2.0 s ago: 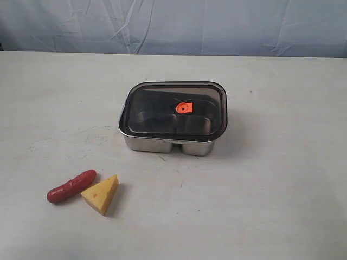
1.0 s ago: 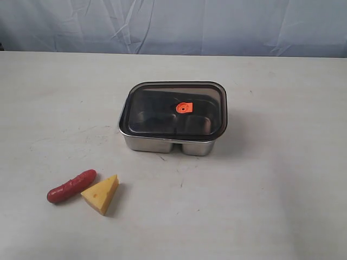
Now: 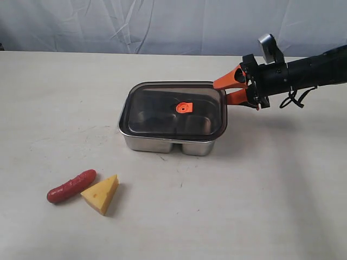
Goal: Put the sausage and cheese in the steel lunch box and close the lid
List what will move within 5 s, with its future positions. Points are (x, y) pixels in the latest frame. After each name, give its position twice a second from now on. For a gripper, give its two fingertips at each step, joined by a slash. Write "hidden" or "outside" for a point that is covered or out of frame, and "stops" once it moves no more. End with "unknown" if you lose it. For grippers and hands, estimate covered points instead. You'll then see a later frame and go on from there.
dark transparent lid with orange valve: (173, 110) (174, 109) (175, 106) (178, 96) (192, 76) (229, 50) (284, 42) (289, 65) (267, 152) (247, 185) (247, 185)
steel two-compartment lunch box: (172, 121) (172, 121) (172, 122) (168, 123) (164, 125) stops
robot's right gripper: (214, 85)/(223, 99) (210, 88)/(217, 99) (210, 91)/(213, 96) (210, 72)/(212, 77) (213, 52)/(216, 56) (248, 25)/(251, 29) (313, 7)/(318, 7) (287, 30)/(293, 25) (237, 151)/(242, 144) (207, 191)/(220, 179) (217, 194)/(230, 179)

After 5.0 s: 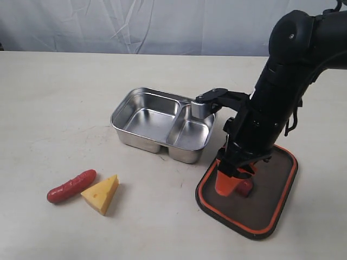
red sausage: (72, 186) (72, 186) (72, 186) (72, 186) (72, 186) (72, 186) (72, 186) (72, 187) (78, 156) (101, 94) (138, 98)
robot's left gripper: outside outside outside (12, 137)/(12, 137) (49, 169)/(64, 185) (55, 175)/(69, 192) (65, 182)/(77, 199) (74, 185)/(80, 196) (68, 166)/(75, 177) (100, 90)/(109, 100) (138, 93)/(147, 102)
robot's right gripper: (217, 194)/(230, 179) (215, 187)/(228, 172) (213, 185)/(225, 170) (216, 178)/(229, 162) (213, 171)/(226, 156) (213, 171)/(226, 155) (213, 171)/(226, 155) (212, 170)/(226, 155) (213, 170)/(226, 155) (215, 171)/(228, 155) (218, 177)/(231, 161)

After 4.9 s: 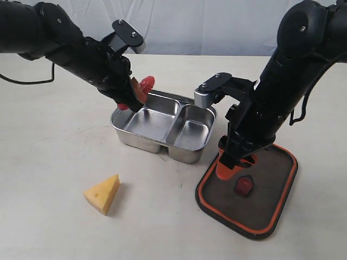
red sausage: (136, 93) (148, 118) (147, 120) stops
yellow cheese wedge: (103, 194) (103, 194) (103, 194) (103, 194) (103, 194) (103, 194) (104, 190) (109, 172) (145, 126) (176, 114) (190, 133)
robot's left gripper: (136, 91)/(145, 100) (136, 91)/(153, 107) (112, 135)/(125, 149) (91, 176)/(108, 187) (100, 170)/(119, 180) (103, 184)/(121, 197) (105, 189)/(120, 201) (101, 200)/(111, 209) (155, 101)/(167, 109) (187, 101)/(197, 109) (186, 111)/(201, 124)
robot's right gripper: (218, 176)/(230, 160) (219, 179)/(232, 163) (226, 183)/(238, 166) (227, 184)/(239, 167) (227, 184)/(239, 167) (227, 184)/(239, 167) (227, 184)/(239, 167) (234, 182)/(245, 165) (304, 110)/(326, 99) (301, 100)/(324, 91) (301, 100)/(323, 90)

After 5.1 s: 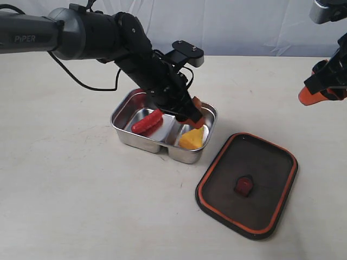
dark transparent lid with orange valve: (247, 185) (247, 185) (247, 185) (247, 185) (271, 203) (278, 167) (259, 150) (241, 133) (229, 124) (218, 119) (210, 107)
robot's left gripper: (185, 110)/(202, 125) (183, 120)/(183, 120) (153, 134)/(153, 134) (138, 155)/(138, 155) (113, 137)/(114, 138) (149, 124)/(162, 128) (177, 96)/(193, 90) (179, 92)/(195, 84) (196, 99)/(219, 96) (205, 111)/(211, 112) (200, 105)/(205, 107)
robot's right gripper: (301, 99)/(323, 90) (298, 122)/(319, 113) (283, 145)/(302, 138) (280, 168)/(298, 162) (292, 169)/(298, 167) (307, 126)/(314, 124) (298, 97)/(305, 95) (274, 86)/(280, 84) (267, 81)/(273, 80) (266, 82)/(272, 80) (262, 74)/(281, 68)

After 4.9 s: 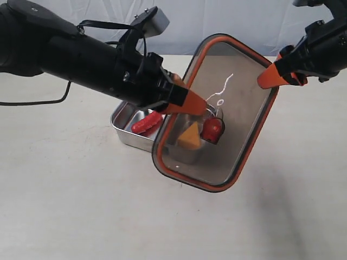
dark transparent lid with orange valve: (215, 113) (187, 80) (173, 76) (168, 91) (165, 105) (164, 109) (165, 109) (165, 112) (165, 115) (163, 120) (160, 127)
steel two-compartment lunch box: (164, 125) (164, 125) (164, 125) (164, 125) (164, 125) (164, 123) (164, 122) (164, 123) (162, 125) (160, 130) (157, 139)
yellow cheese wedge: (190, 137) (190, 137) (190, 137) (190, 137) (190, 137) (190, 134) (190, 133) (188, 134) (184, 139) (179, 149) (175, 155)
robot's left gripper: (201, 108)/(206, 109) (171, 82)/(176, 87) (153, 57)/(156, 64) (150, 71)/(149, 80) (159, 103)/(157, 110) (156, 114)/(154, 121) (155, 119)/(154, 127) (152, 127)/(150, 142) (151, 124)/(148, 148) (149, 126)/(145, 152) (147, 125)/(143, 152)
robot's right gripper: (260, 82)/(278, 76) (307, 44)/(334, 34) (313, 43)/(342, 33) (314, 39)/(342, 29) (314, 38)/(342, 29) (314, 38)/(342, 29) (311, 37)/(340, 29) (308, 41)/(336, 34) (306, 44)/(333, 38) stops

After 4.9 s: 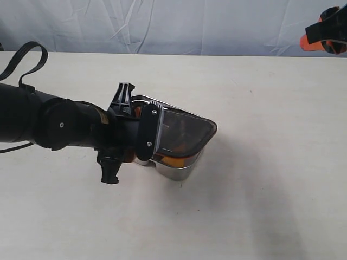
dark transparent lid with orange valve: (160, 127) (160, 127) (159, 129) (157, 132) stops
robot's left gripper: (147, 126)/(143, 152) (148, 122)/(142, 153) (145, 121)/(136, 153) (139, 117)/(131, 152) (118, 108)/(140, 132) (72, 109)/(100, 119) (57, 95)/(87, 100) stops
robot's right gripper: (304, 43)/(331, 37) (304, 42)/(331, 36) (288, 60)/(313, 57) (255, 93)/(276, 98) (223, 125)/(236, 143) (196, 135)/(211, 154) (190, 141)/(205, 161) (192, 140)/(206, 160) (180, 155)/(195, 176) (185, 162)/(190, 169) (190, 161)/(195, 167)

